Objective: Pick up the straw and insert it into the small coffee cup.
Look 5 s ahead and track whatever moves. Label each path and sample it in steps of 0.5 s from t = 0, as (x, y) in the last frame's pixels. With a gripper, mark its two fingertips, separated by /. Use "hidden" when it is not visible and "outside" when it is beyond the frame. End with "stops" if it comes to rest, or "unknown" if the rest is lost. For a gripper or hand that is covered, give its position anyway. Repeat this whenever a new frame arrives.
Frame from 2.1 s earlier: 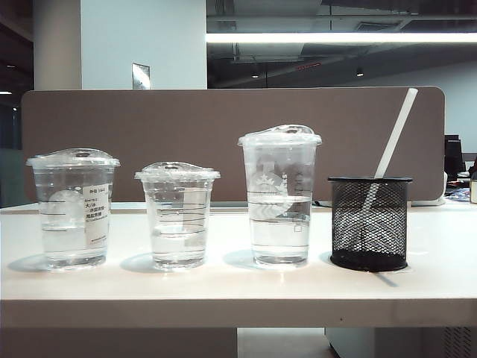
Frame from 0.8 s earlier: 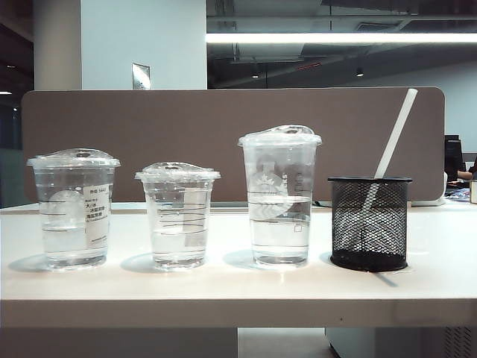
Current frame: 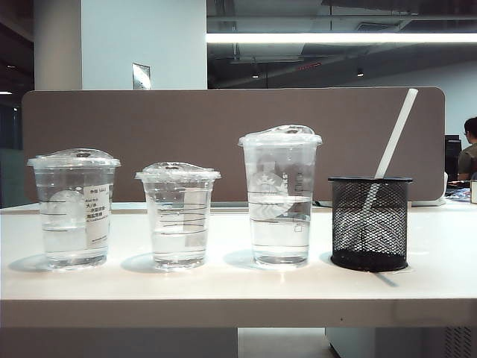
white straw: (381, 174) (381, 174) (381, 174) (381, 174) (381, 174) (381, 174) (381, 174) (394, 150) (367, 99) (299, 22) (207, 66)
black mesh pen holder: (370, 224) (370, 224) (370, 224) (370, 224) (370, 224) (370, 224) (370, 224) (363, 225) (355, 226) stops
robot's right gripper: outside outside outside outside (461, 156)/(463, 157) (403, 165)/(429, 175) (391, 159)/(415, 170) (380, 149)/(388, 152) (359, 80)/(365, 81) outside (186, 27)/(192, 30)

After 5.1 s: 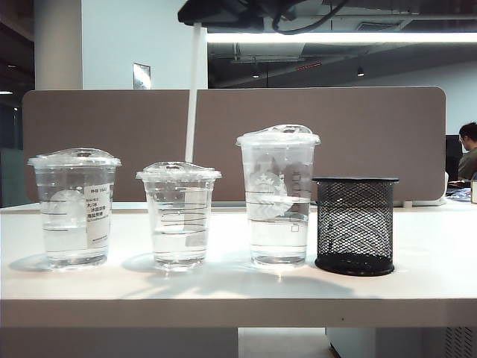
white straw: (194, 76) (178, 62) (173, 72) (173, 86) (172, 90) (174, 91) (174, 120) (171, 169) stops
robot's right gripper: (181, 25)/(187, 27) (166, 13)/(172, 16) (159, 21)/(166, 24) (158, 45)/(165, 47) (159, 27)/(166, 30) (160, 39)/(167, 41) (152, 57)/(174, 65) outside outside outside outside

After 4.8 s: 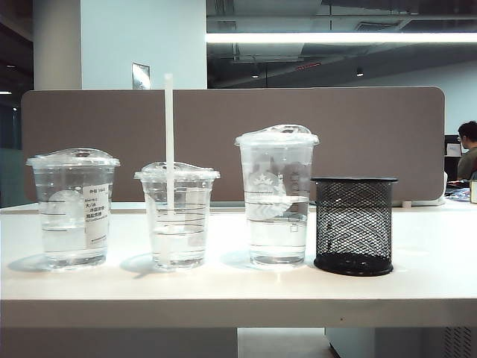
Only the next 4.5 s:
robot's right gripper: outside (463, 85)/(464, 85) (451, 123)/(452, 123) (472, 126)/(473, 126) outside outside outside stops

